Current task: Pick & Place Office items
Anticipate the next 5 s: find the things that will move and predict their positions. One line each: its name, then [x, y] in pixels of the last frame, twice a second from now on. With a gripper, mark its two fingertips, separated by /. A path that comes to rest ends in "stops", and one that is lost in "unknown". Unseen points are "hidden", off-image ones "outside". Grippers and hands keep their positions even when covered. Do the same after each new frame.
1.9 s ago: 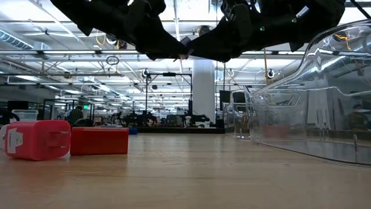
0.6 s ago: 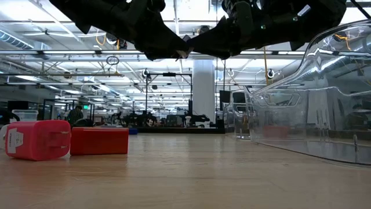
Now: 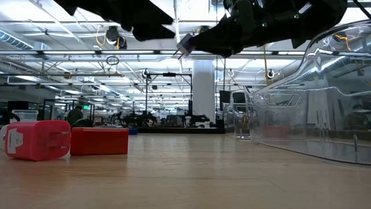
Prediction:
purple-grey wall charger: [187, 45] [200, 38] [226, 44] [240, 67] [248, 87] [252, 105] [257, 114] [258, 115] [258, 115] [258, 115] hidden
robot's left gripper: [175, 35]/[172, 22] [153, 30]/[145, 17] [153, 33]/[145, 21] [159, 46]/[155, 36] [162, 43]/[158, 31] stops
robot's right gripper: [191, 41]/[192, 44] [205, 35]/[205, 39] [230, 41]/[230, 45] [243, 63]/[244, 66] [250, 81]/[253, 82] [262, 96]/[267, 97] [267, 101]/[272, 102] stops

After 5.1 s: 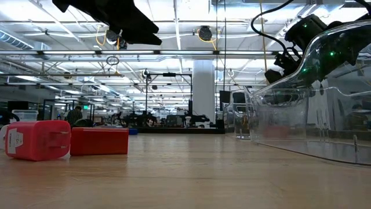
green and white wall charger: [20, 139] [20, 139] [20, 139] [20, 139] [20, 139] [20, 139] [20, 139] [20, 139] [25, 139] [50, 140] [64, 139]
robot's left gripper: [162, 43]/[158, 31] [162, 43]/[158, 31] [162, 43]/[158, 31] [162, 43]/[158, 31] [160, 45]/[157, 34] [162, 42]/[163, 24] [137, 57]/[130, 31] [49, 102]/[12, 90] [42, 141]/outside [73, 134]/[37, 147] [72, 139]/[51, 144]
robot's right gripper: [265, 101]/[273, 102] [257, 94]/[265, 97] [244, 71]/[247, 79] [244, 45]/[241, 56] outside/[262, 6] outside/[290, 7] outside outside stops

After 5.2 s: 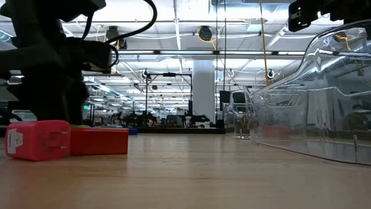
green and white wall charger: [70, 139] [74, 138] [90, 127] [126, 94] [151, 90] [154, 72] [172, 37] [180, 20] [183, 21] [185, 24] [187, 19]
robot's left gripper: [80, 138]/[65, 140] [86, 135]/[68, 140] [94, 132]/[87, 134] [139, 84]/[136, 82] [161, 84]/[160, 81] [158, 69]/[157, 65] [175, 29]/[173, 24] [180, 15]/[179, 10] [185, 20]/[184, 14] [185, 19]/[184, 14] [191, 8]/[190, 2]
robot's right gripper: outside outside outside outside outside [278, 9]/[267, 21] [241, 33]/[241, 42] [218, 35]/[219, 42] [200, 34]/[203, 42] [189, 15]/[194, 28] [189, 15]/[193, 27]

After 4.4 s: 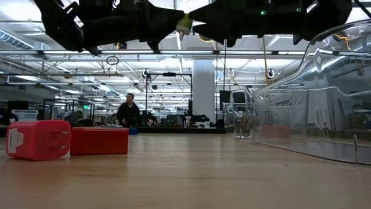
green and white wall charger: [184, 24] [187, 20] [189, 16] [190, 15] [191, 18] [195, 21] [209, 21] [228, 47] [246, 78] [254, 102] [253, 106]
robot's left gripper: [185, 20]/[184, 14] [191, 8]/[189, 1] [191, 8]/[190, 2] [191, 9]/[190, 3] [191, 19]/[192, 3] [176, 20]/outside [133, 37]/[125, 23] [114, 58]/[106, 47] [109, 57]/[101, 46] stops
robot's right gripper: [190, 16]/[194, 29] [189, 15]/[193, 27] [190, 10]/[192, 21] [190, 15]/[191, 21] [190, 17]/[191, 23] [195, 20]/[196, 26] [207, 19]/[208, 25] [233, 38]/[234, 43] [245, 77]/[248, 80] [257, 99]/[261, 101] [256, 100]/[260, 102]

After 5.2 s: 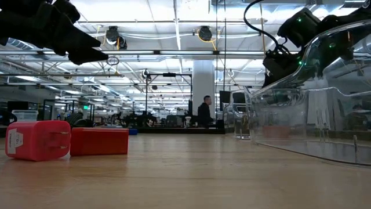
green and white wall charger: [253, 106] [252, 111] [249, 125] [251, 130] stops
robot's left gripper: [109, 57]/[101, 45] [109, 57]/[101, 45] [109, 57]/[101, 45] [109, 57]/[101, 45] [109, 57]/[101, 45] [108, 58]/[102, 43] [108, 59]/[102, 41] [111, 74]/[107, 57] [114, 96]/[120, 85] [107, 107]/[123, 101] [101, 123]/[121, 120]
robot's right gripper: [255, 102]/[259, 104] [256, 106]/[260, 109] [255, 106]/[260, 109] [248, 97]/[253, 100] [234, 61]/[234, 69] [237, 34]/[233, 44] [237, 30]/[233, 39] stops

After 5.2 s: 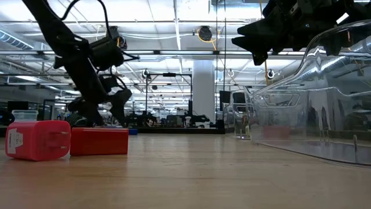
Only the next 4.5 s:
robot's left gripper: [105, 126]/[125, 124] [101, 128]/[120, 129] [94, 129]/[113, 132] [96, 128]/[116, 131] [97, 128]/[116, 131] [100, 126]/[119, 129] [101, 129]/[119, 130] [101, 130]/[120, 131] [102, 130]/[118, 131] [104, 131]/[116, 132]

